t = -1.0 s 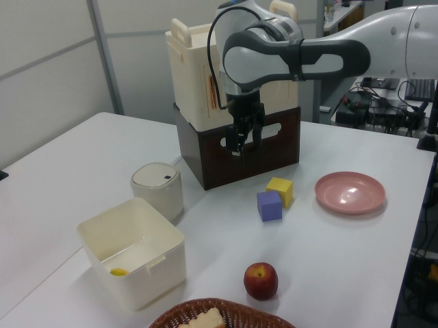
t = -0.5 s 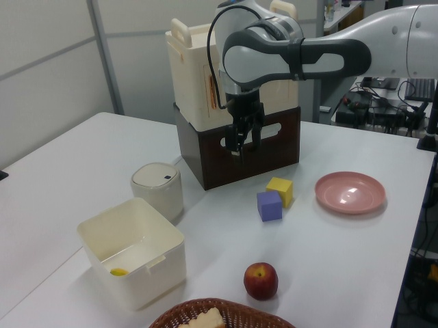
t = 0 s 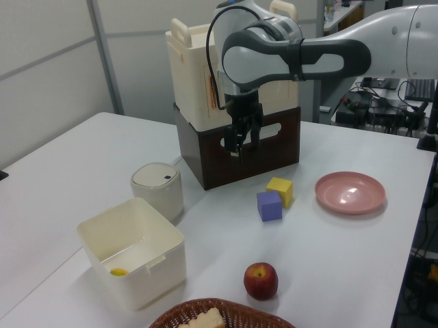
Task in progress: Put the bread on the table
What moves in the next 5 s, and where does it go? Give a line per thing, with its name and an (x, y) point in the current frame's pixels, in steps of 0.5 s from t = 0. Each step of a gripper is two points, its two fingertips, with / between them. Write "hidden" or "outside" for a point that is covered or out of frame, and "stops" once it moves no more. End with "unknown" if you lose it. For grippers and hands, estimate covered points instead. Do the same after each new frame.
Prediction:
slice of bread: (203, 325) (203, 325) (203, 325) (203, 325) (203, 325) (203, 325) (204, 326) (203, 325) (208, 297) (232, 227) (263, 207)
gripper: (256, 145)/(240, 163) (242, 155)/(229, 174) (220, 186)/(212, 210) (219, 218)/(217, 247) (220, 265)/(226, 298) (211, 296)/outside (208, 316)/outside (210, 326)/outside (219, 299)/(219, 302) (241, 216)/(240, 217) (271, 169)/(270, 171)

